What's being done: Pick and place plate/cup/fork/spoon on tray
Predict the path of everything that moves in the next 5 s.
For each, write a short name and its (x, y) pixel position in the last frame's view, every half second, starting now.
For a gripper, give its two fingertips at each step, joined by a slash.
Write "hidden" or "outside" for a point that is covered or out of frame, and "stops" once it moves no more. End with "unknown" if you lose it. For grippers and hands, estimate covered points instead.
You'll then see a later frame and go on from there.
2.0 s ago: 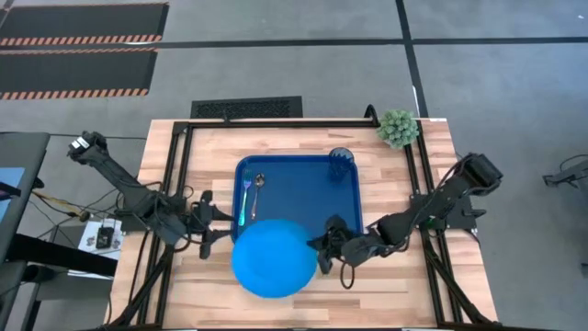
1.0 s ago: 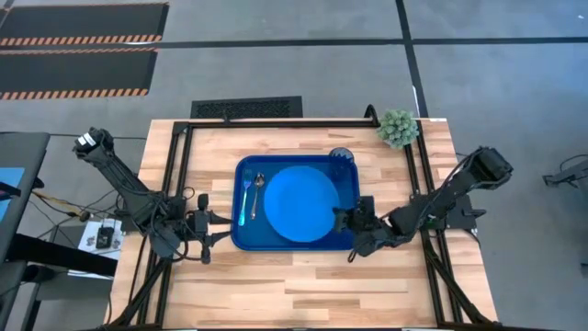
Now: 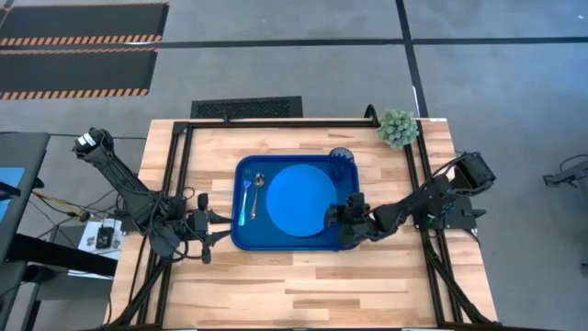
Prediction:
light blue plate: (301, 200) (302, 205) (301, 208) (297, 210) stops
robot's left gripper: (236, 222)/(237, 229) (236, 222)/(237, 229) (236, 222)/(237, 229) (248, 215)/(248, 216) (249, 211)/(249, 211) stops
robot's right gripper: (329, 204)/(331, 204) (331, 206)/(334, 206) (327, 212)/(334, 210) (330, 217)/(332, 214) (324, 215)/(324, 215) (299, 220)/(299, 220) (297, 217)/(298, 216) (293, 216)/(293, 215) (295, 216)/(295, 215) (294, 211)/(294, 210) (296, 206)/(296, 205)

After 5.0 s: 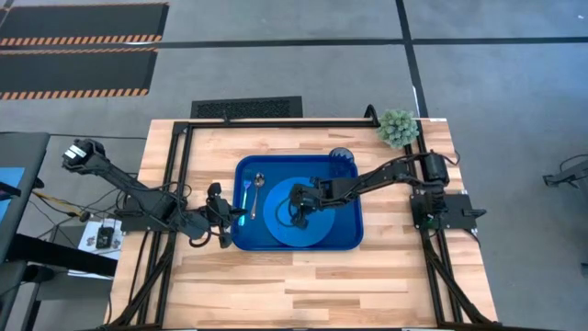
robot's left gripper: (247, 211)/(247, 211) (247, 211)/(247, 211) (247, 211)/(247, 211) (247, 211)/(247, 211) (247, 211)/(247, 211) (260, 201)/(260, 201) (268, 184)/(268, 184) (268, 182)/(268, 182) (271, 189)/(271, 189) (272, 196)/(272, 196) (272, 197)/(272, 197)
robot's right gripper: (296, 206)/(296, 205) (297, 198)/(297, 197) (299, 187)/(299, 187) (301, 181)/(301, 181) (296, 189)/(296, 188) (297, 220)/(297, 220) (297, 219)/(297, 219) (297, 219)/(297, 219) (314, 248)/(314, 247) (323, 242)/(323, 241) (322, 232)/(322, 232)

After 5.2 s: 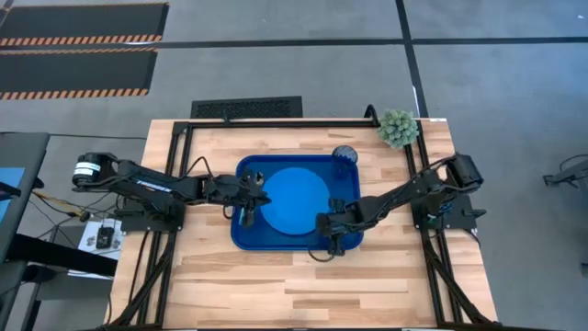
robot's left gripper: (271, 201)/(271, 201) (249, 223)/(249, 223) (247, 224)/(247, 224) (252, 224)/(252, 224) (258, 215)/(258, 215) (247, 202)/(247, 202) (235, 192)/(235, 192) stops
robot's right gripper: (324, 233)/(324, 232) (345, 241)/(345, 241) (356, 245)/(356, 245) (347, 239)/(347, 239) (335, 218)/(335, 218) (353, 200)/(353, 200) (363, 189)/(363, 189) (366, 176)/(366, 175) stops

